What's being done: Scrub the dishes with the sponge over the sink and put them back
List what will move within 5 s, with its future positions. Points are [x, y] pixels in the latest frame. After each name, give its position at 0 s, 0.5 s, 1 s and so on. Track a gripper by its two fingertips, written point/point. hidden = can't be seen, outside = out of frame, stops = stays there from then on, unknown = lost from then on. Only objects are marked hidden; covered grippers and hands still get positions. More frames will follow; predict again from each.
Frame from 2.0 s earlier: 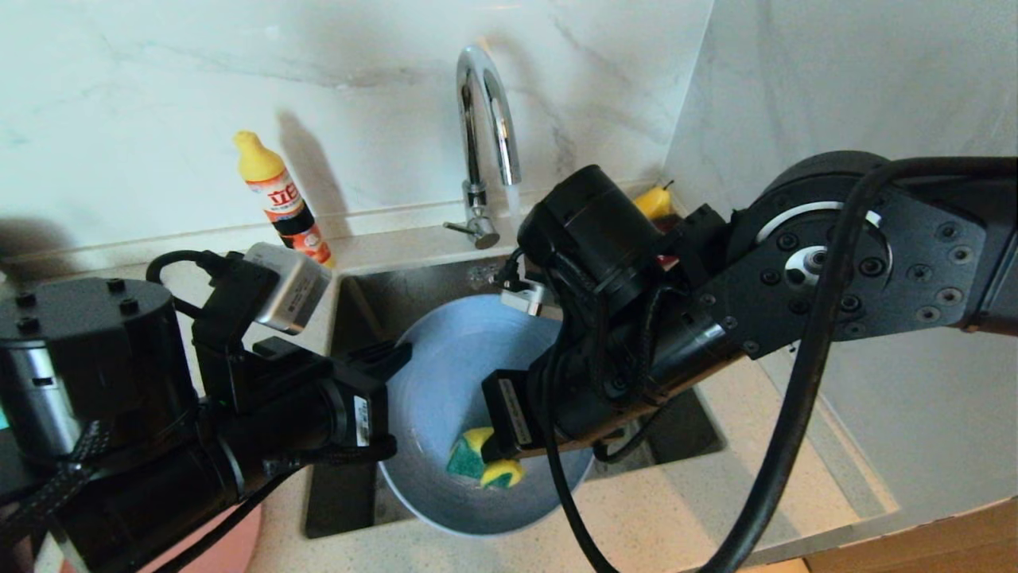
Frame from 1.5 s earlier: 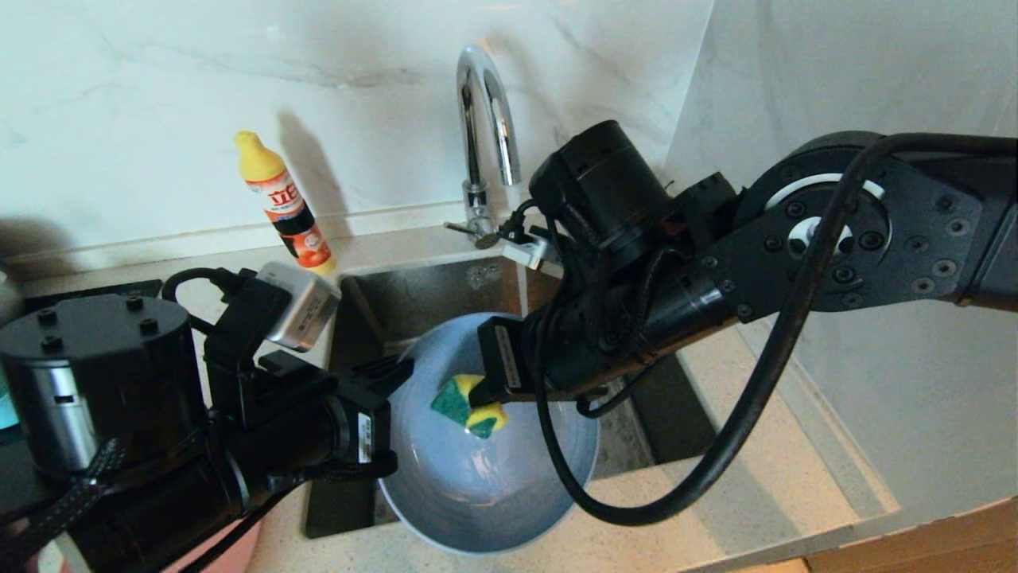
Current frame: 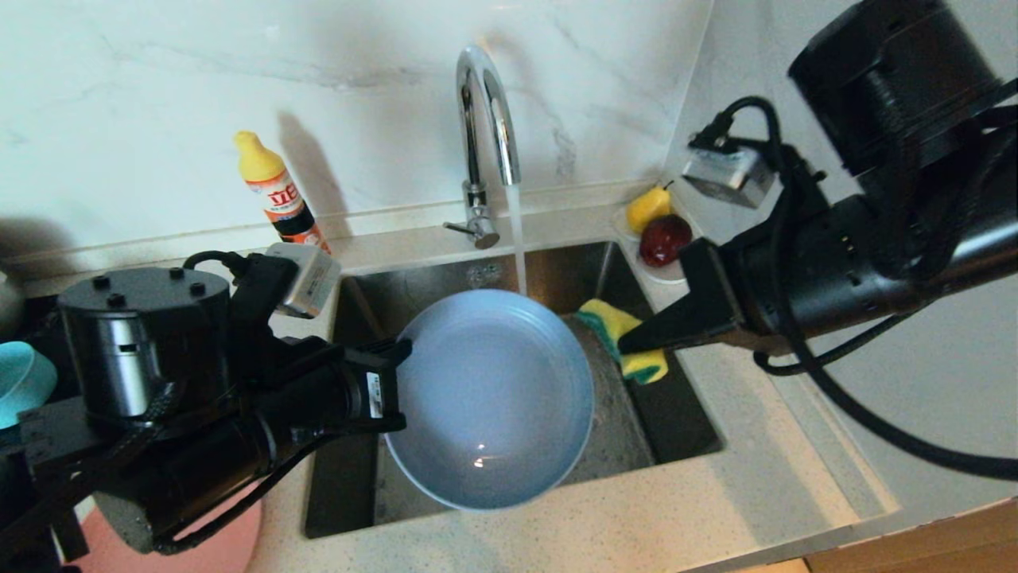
blue plate: [487, 398] [499, 371] [512, 344] [522, 343] [535, 360] [517, 355] [459, 325] [405, 278] [360, 226] [340, 215] [325, 259]
yellow and green sponge: [622, 341] [657, 336] [692, 331] [708, 338] [708, 350] [704, 358] [699, 362] [697, 366] [695, 369] [694, 368] [699, 375]
robot's left gripper: [401, 345]/[402, 345] [401, 340]/[402, 340] [433, 311]/[434, 311] [452, 316]/[453, 316] [474, 334]/[475, 334] [469, 340]/[470, 340] [393, 311]/[394, 311] [330, 257]/[331, 257] [268, 184]/[269, 184] [245, 171]/[246, 171] [242, 228]/[243, 228]
robot's right gripper: [617, 353]/[619, 353] [684, 299]/[685, 299] [699, 332]/[700, 332] [706, 350]/[707, 350] [704, 362]/[706, 362] [704, 369]/[705, 370] [695, 374]/[696, 374] [694, 382]/[695, 382] [691, 385]/[692, 385] [689, 380]/[690, 380] [698, 385]/[700, 386]

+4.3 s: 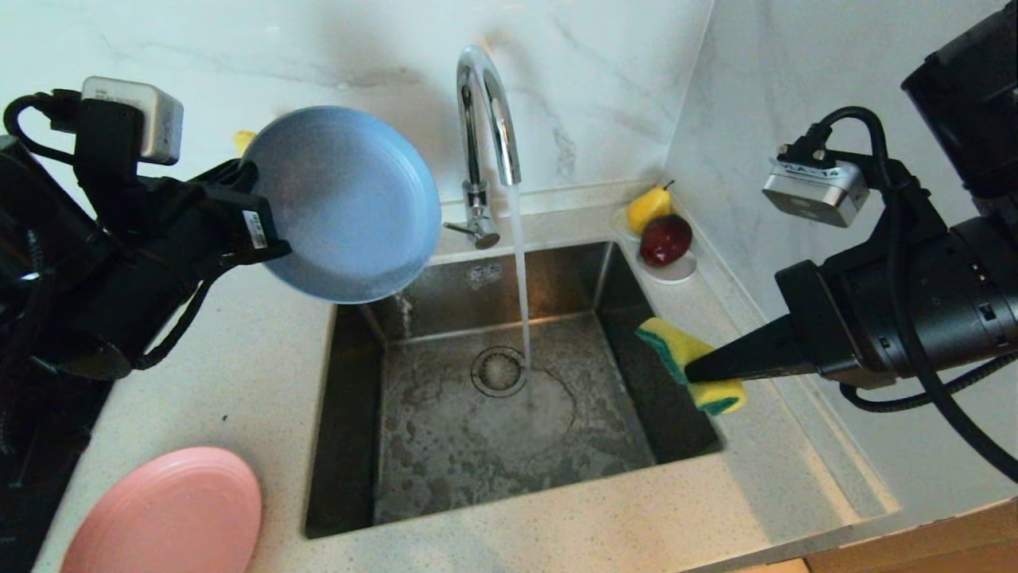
blue plate: [340, 204] [337, 238] [302, 301] [227, 313] [152, 325] [85, 337] [81, 344] [100, 350] [113, 355] [118, 358] [122, 362]
yellow and green sponge: [692, 366] [697, 372] [702, 382] [702, 386] [702, 390] [702, 394] [701, 398] stops
robot's left gripper: [247, 172]/[249, 172] [246, 205]/[247, 206] [206, 281]/[207, 281] [143, 321]/[144, 320] [45, 334]/[46, 333] outside outside [9, 377]/[10, 377] [32, 390]/[32, 390] [35, 396]/[40, 391] outside/[42, 351]
robot's right gripper: [688, 380]/[690, 381] [694, 385]/[695, 385] [700, 397]/[702, 398] [700, 400]/[702, 401] [700, 401]/[701, 401] [699, 408]/[700, 408] [696, 411]/[697, 412] [696, 414]/[697, 415] stops

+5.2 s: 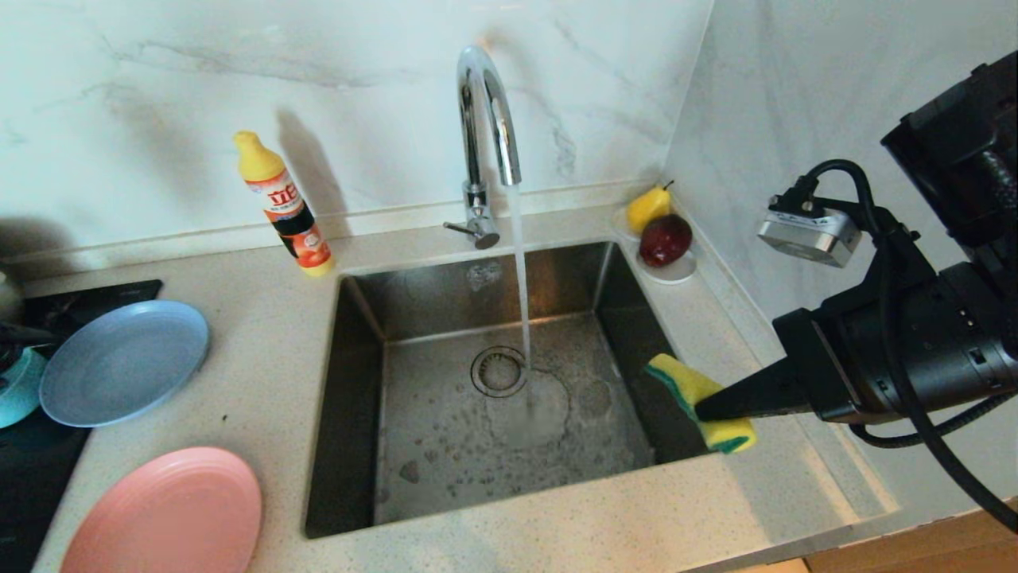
pink plate: [162, 530] [162, 530] [162, 530] [162, 530] [162, 530] [162, 530] [164, 530] [168, 527] [184, 508] [194, 464] [218, 429]
robot's left gripper: outside/[47, 340] [60, 398]/[61, 398] [52, 504]/[76, 494] [34, 561]/[111, 526] outside/[126, 533] outside/[146, 543] outside/[147, 549] outside/[118, 559] [94, 559]/[108, 552] [95, 496]/[96, 495] [95, 461]/[96, 460]

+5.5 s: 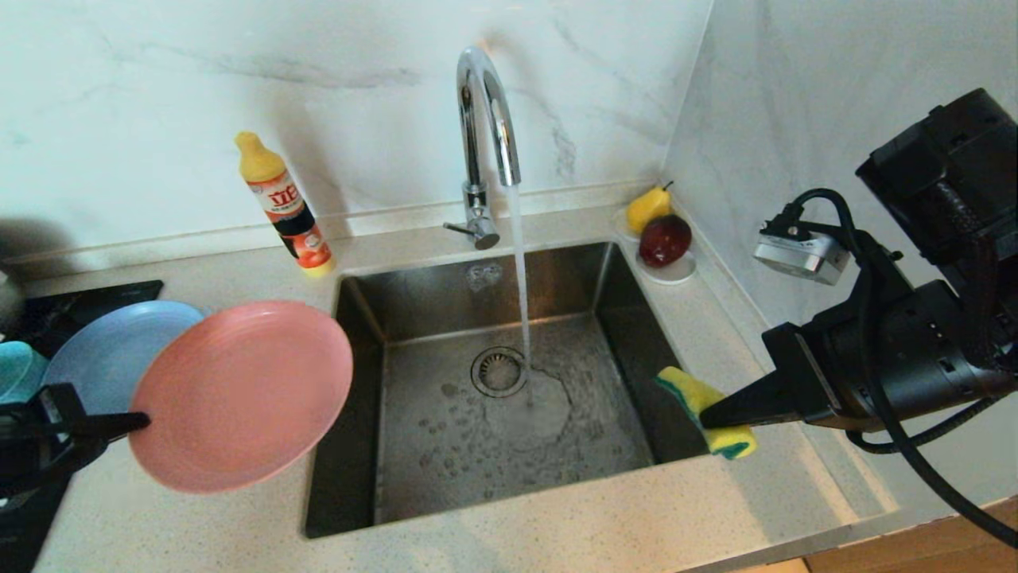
pink plate: [240, 396] [345, 371] [431, 359] [487, 372] [529, 387] [547, 378] [544, 353] [528, 343] [471, 339] [406, 317] [371, 284]
yellow and green sponge: [708, 414] [705, 412] [703, 411] [705, 415] [706, 418] [703, 420] [702, 421] [702, 420] [695, 423] stops
robot's left gripper: [142, 424]/[143, 423] [254, 380]/[254, 379] [349, 354]/[350, 354] [407, 361]/[407, 361] [453, 375]/[454, 375] [469, 370]/[470, 370] [482, 343]/[483, 343] [465, 336]/[465, 336] [403, 330]/[404, 330] [325, 307]/[326, 307] [278, 242]/[279, 242]
robot's right gripper: [703, 427]/[704, 427] [700, 425]/[701, 425] [700, 426]/[701, 426] [702, 430]/[704, 430] [703, 431]/[705, 431] [700, 433]/[702, 433] [698, 436]/[700, 436] [699, 436]/[701, 436] [691, 439]/[693, 439] [690, 445]/[691, 445] [678, 436]/[680, 436]

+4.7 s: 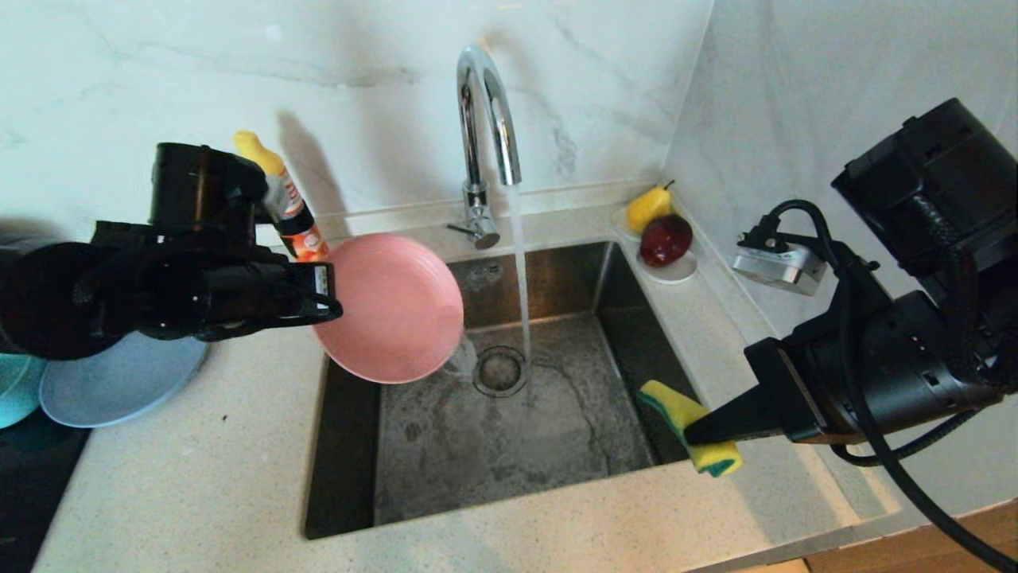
pink plate: [385, 307] [363, 272] [342, 237] [369, 296] [401, 394] [423, 457] [437, 463] [450, 469] [463, 486] [467, 496] [469, 494]
yellow and green sponge: [690, 428] [686, 423] [682, 419] [695, 400] [688, 411] [645, 439] [579, 451] [513, 464] [474, 467] [435, 471] [423, 485]
robot's left gripper: [310, 288]/[311, 288] [270, 221]/[271, 221] [260, 202]/[261, 202] [280, 252]/[281, 252] [317, 335]/[318, 335] [333, 390]/[334, 390] [352, 382]/[354, 383] [365, 393]/[366, 394] [372, 406]/[373, 407] [378, 414]/[379, 415] [378, 412]/[379, 413]
robot's right gripper: [687, 445]/[689, 445] [678, 436]/[679, 436] [678, 434]/[680, 434] [696, 415]/[697, 415] [693, 424]/[695, 424] [635, 474]/[636, 473] [549, 503]/[551, 502] [488, 495]/[490, 494] [450, 492]/[452, 491] [410, 497]/[413, 496] [398, 521]/[400, 520]

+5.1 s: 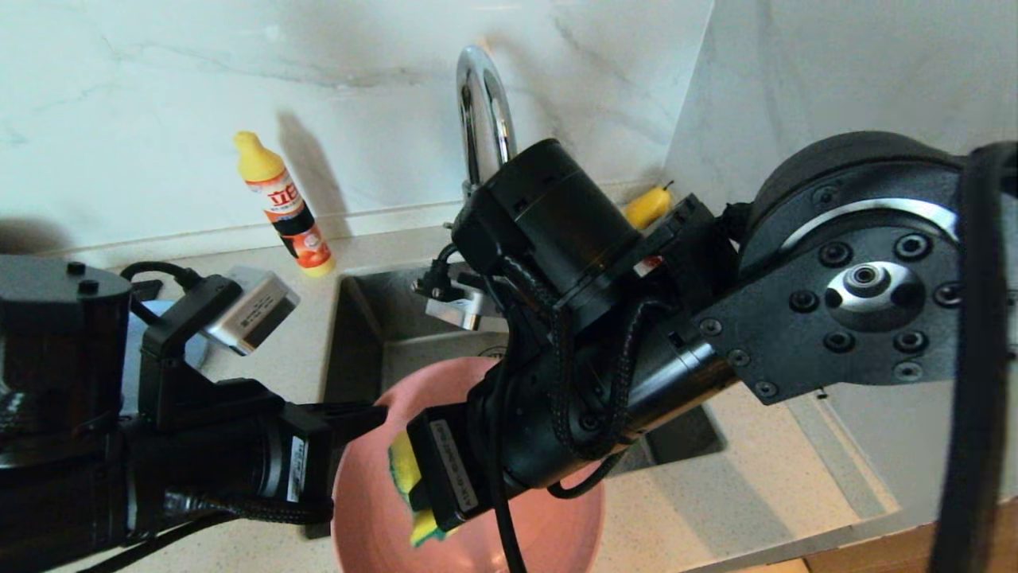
pink plate: [469, 493] [464, 494] [458, 495] [457, 480] [458, 455] [464, 472] [463, 483] [463, 477] [466, 465] [476, 430] [480, 401]
yellow and green sponge: [422, 487] [453, 445] [484, 403] [528, 442] [520, 503] [467, 499] [454, 463] [517, 418] [562, 448] [628, 395] [674, 361]
robot's left gripper: [377, 412]/[378, 412] [373, 416]/[374, 417] [367, 415]/[368, 416] [364, 403]/[365, 403] [365, 382]/[366, 383] [372, 400]/[373, 400] [371, 411]/[372, 411] [369, 408]/[370, 408] [372, 394]/[373, 394] [380, 383]/[381, 383] [406, 344]/[407, 344]
robot's right gripper: [400, 518]/[402, 517] [432, 473]/[435, 473] [482, 413]/[484, 413] [529, 452]/[531, 451] [518, 528]/[520, 527] [448, 514]/[450, 513] [438, 473]/[440, 472] [513, 408]/[515, 408] [563, 483]/[565, 483] [613, 410]/[615, 410] [687, 402]/[688, 402]

